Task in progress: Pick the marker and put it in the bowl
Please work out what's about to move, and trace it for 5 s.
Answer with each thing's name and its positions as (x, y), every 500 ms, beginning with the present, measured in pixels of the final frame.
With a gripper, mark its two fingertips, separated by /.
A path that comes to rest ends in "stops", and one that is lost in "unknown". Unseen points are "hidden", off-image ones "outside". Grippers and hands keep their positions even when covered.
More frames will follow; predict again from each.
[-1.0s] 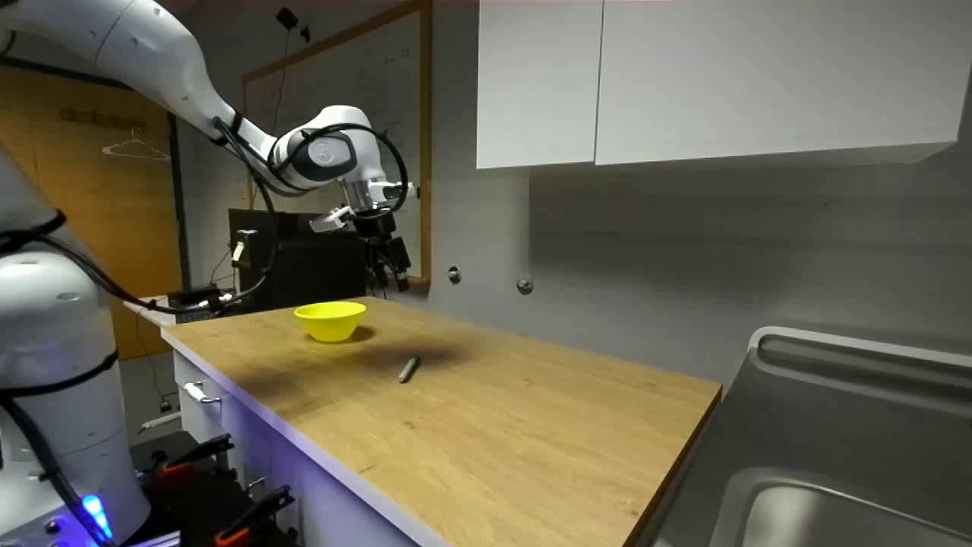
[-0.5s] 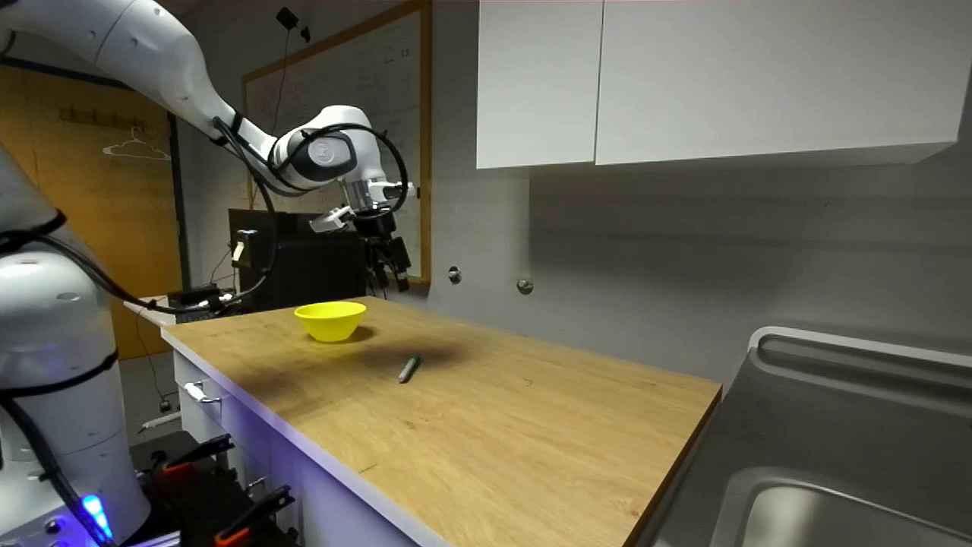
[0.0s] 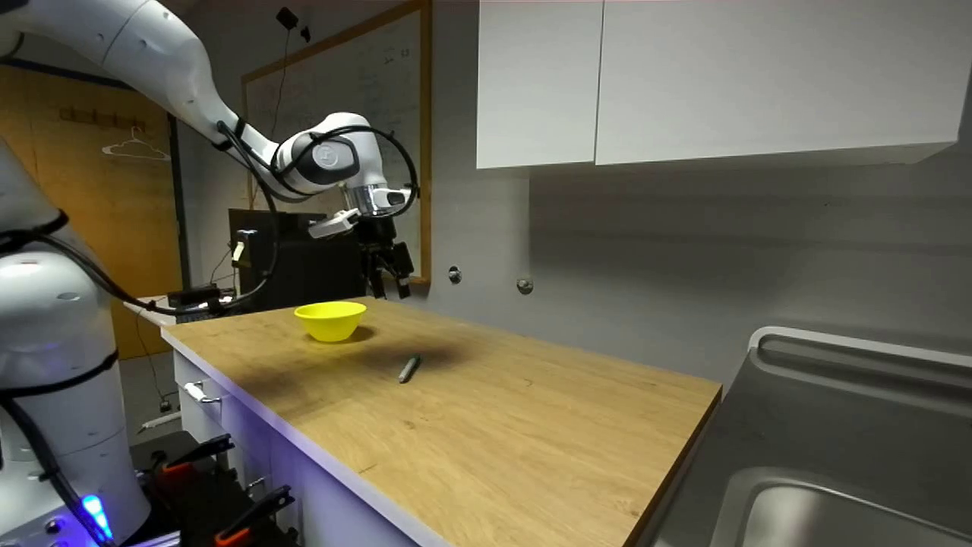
gray marker with green cap: (409, 369) (409, 369) (409, 369) (409, 369) (409, 369) (412, 369) (415, 368) (420, 336) (422, 305) (405, 297) (372, 289)
gripper: (406, 296)/(382, 296) (417, 330)/(382, 332) (424, 349)/(384, 347) (421, 348)/(382, 345) (430, 368)/(390, 361) (432, 371)/(406, 366) (426, 368)/(417, 366) (430, 336)/(423, 336) (434, 298)/(428, 298) (415, 292)/(410, 292) (379, 284)/(374, 284)

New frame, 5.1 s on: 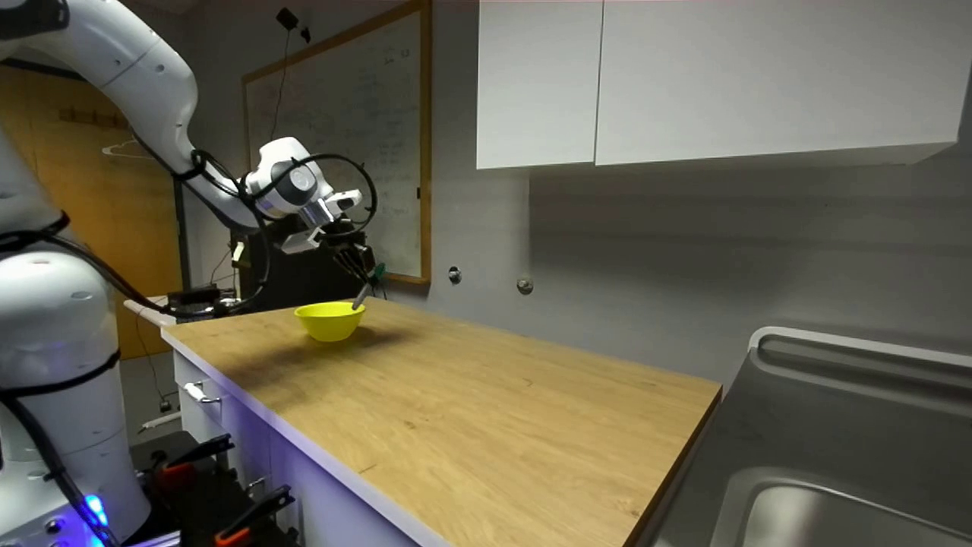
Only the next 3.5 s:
gray marker with green cap: (368, 287) (356, 281) (344, 290) (335, 295) (338, 283) (342, 277) (349, 285) (354, 290)
gripper: (376, 281)/(371, 281) (364, 273)/(359, 273) (347, 293)/(342, 292) (344, 291)/(339, 291) (344, 275)/(338, 276) (349, 268)/(344, 268) (358, 279)/(353, 279) (363, 287)/(355, 287)

